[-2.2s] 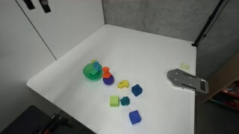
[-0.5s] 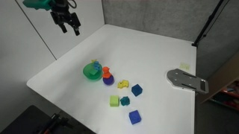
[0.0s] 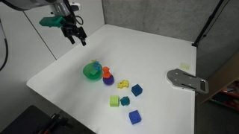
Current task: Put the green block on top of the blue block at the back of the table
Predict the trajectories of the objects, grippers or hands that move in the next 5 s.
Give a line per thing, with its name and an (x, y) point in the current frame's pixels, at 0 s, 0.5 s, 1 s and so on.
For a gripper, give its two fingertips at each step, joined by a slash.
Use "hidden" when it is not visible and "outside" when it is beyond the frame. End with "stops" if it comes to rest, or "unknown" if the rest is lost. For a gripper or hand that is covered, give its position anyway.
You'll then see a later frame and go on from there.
gripper: (85, 46)/(75, 44) (91, 52)/(82, 50) (95, 60)/(86, 57) (95, 66)/(87, 63) (95, 67)/(87, 63) (96, 72)/(88, 68) (96, 74)/(88, 70) (95, 75)/(88, 71) (96, 74)/(89, 70) stops

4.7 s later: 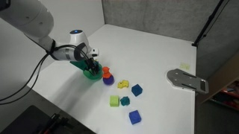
green block: (94, 73) (94, 73) (94, 72) (95, 70) (96, 67) (96, 63) (99, 58) (105, 56) (112, 60) (120, 64) (127, 72)
translucent green bowl: (93, 71) (93, 71) (94, 71) (96, 69) (97, 69) (91, 70) (96, 69) (94, 83) (91, 82) (88, 82) (93, 79)
light blue animal toy: (97, 66) (97, 66) (98, 66) (99, 65) (100, 65) (93, 68) (97, 69) (93, 82) (91, 84) (90, 86) (93, 85)
orange duck toy: (106, 73) (106, 73) (106, 73) (106, 73) (106, 73) (106, 73) (108, 73) (119, 77) stops
gripper: (97, 74)/(90, 69) (98, 74)/(91, 70) (98, 74)/(93, 71) (98, 72)/(94, 70) (98, 67)/(94, 65) (97, 63)/(93, 61) (101, 58)/(96, 56) (106, 55)/(102, 53) (111, 56)/(107, 54) (120, 62)/(117, 59) (129, 71)/(126, 67)

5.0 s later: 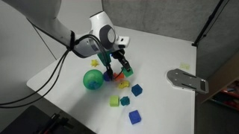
green block: (127, 72) (132, 78) (133, 83) (136, 84) stops
light blue animal toy: (93, 85) (93, 85) (94, 82) (93, 81) (93, 82) (90, 84) (89, 86) (89, 86) (91, 86) stops
gripper: (129, 71)/(126, 67) (134, 79)/(130, 74) (135, 85)/(132, 79) (137, 85)/(135, 80) (139, 85)/(137, 79) (140, 86)/(135, 76) (134, 80)/(128, 72) (122, 74)/(116, 67) (116, 71)/(109, 66) (110, 70)/(102, 64) (103, 67)/(95, 62)

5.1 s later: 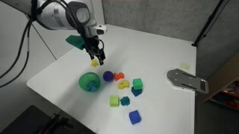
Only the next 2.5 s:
gripper: (102, 65)/(94, 60) (98, 57)/(88, 52) (92, 49)/(81, 44) (89, 41)/(77, 35) (89, 40)/(77, 35) unknown

